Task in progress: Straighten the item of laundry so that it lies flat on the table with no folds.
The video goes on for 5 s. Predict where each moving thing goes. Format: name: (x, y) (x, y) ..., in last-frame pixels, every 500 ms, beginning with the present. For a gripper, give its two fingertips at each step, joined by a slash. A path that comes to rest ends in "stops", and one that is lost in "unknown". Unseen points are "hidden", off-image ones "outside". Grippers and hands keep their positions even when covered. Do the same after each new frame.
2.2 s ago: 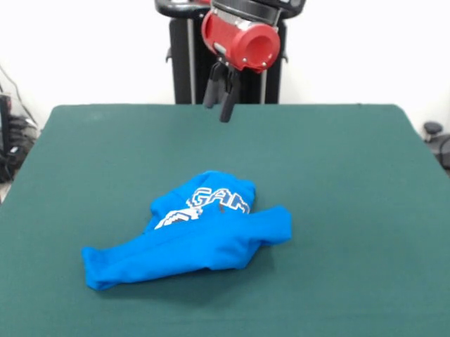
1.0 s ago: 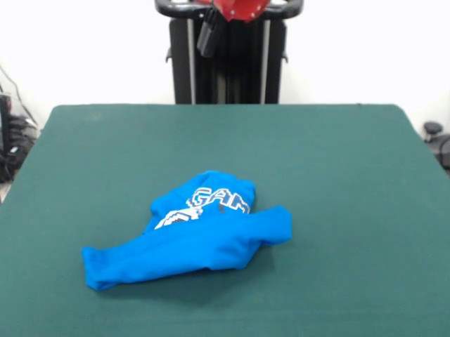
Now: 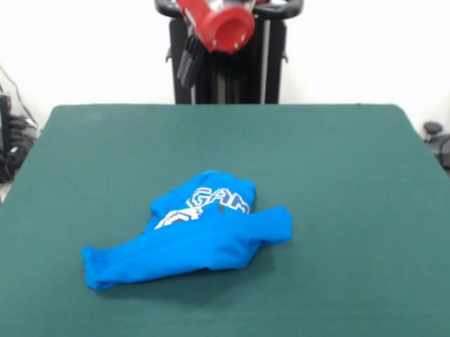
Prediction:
gripper: (181, 79)/(181, 79) (175, 119)/(175, 119) (182, 136)/(182, 136) (196, 147)/(196, 147) (209, 160)/(209, 160) (223, 173)/(223, 173) (233, 184)/(233, 184) (255, 195)/(255, 195) (271, 200)/(271, 200) stops

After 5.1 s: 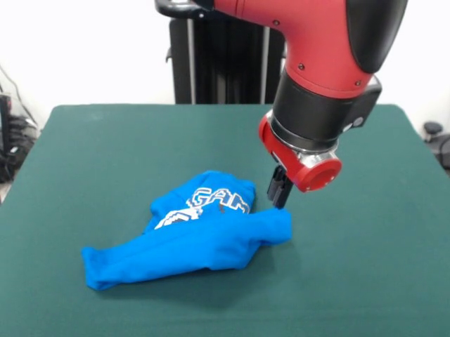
gripper: (271, 203)/(271, 203) (268, 209)/(268, 209) (267, 210)/(267, 210) (267, 210)/(267, 210) (265, 211)/(265, 211) (262, 213)/(262, 213) (258, 216)/(258, 216) (256, 217)/(256, 217) (256, 217)/(256, 217) (261, 213)/(261, 213) (268, 202)/(268, 202)

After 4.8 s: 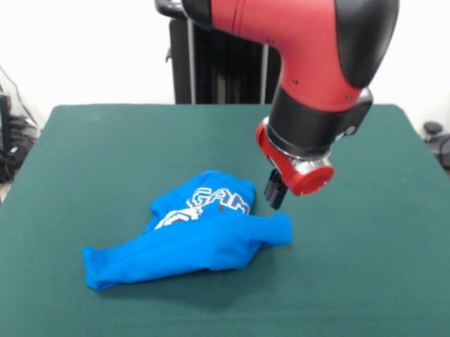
gripper: (267, 205)/(267, 205) (270, 198)/(270, 198) (269, 199)/(269, 199) (268, 200)/(268, 200) (269, 201)/(269, 201) (274, 206)/(274, 206) (276, 208)/(276, 208) (275, 211)/(275, 211) (272, 216)/(272, 216) stops

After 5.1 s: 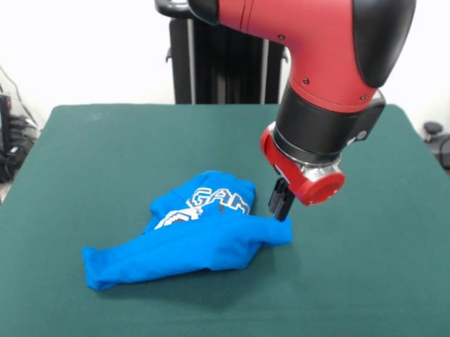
gripper: (272, 216)/(272, 216) (265, 214)/(265, 214) (262, 221)/(262, 221) (257, 228)/(257, 228) (255, 230)/(255, 230) (255, 230)/(255, 230) (256, 228)/(256, 228) (255, 205)/(255, 205) (256, 190)/(256, 190) (254, 191)/(254, 191) (246, 195)/(246, 195)

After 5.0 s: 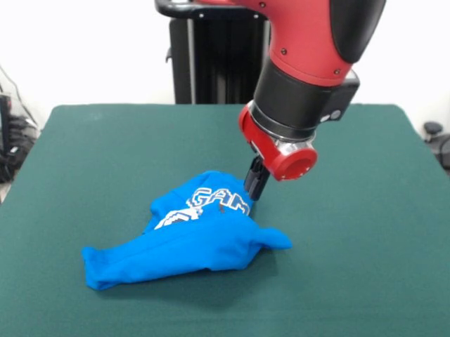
gripper: (246, 195)/(246, 195) (238, 196)/(238, 196) (237, 211)/(237, 211) (225, 231)/(225, 231) (231, 220)/(231, 220) (240, 205)/(240, 205) (253, 201)/(253, 201) (250, 201)/(250, 201) (240, 200)/(240, 200) (249, 204)/(249, 204) (241, 208)/(241, 208)

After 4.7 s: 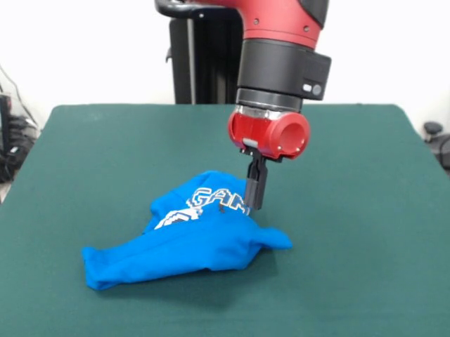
gripper: (250, 205)/(250, 205) (236, 208)/(236, 208) (232, 205)/(232, 205) (233, 203)/(233, 203) (234, 208)/(234, 208) (240, 218)/(240, 218) (241, 222)/(241, 222) (239, 221)/(239, 221) (242, 208)/(242, 208) (251, 202)/(251, 202) (252, 194)/(252, 194)

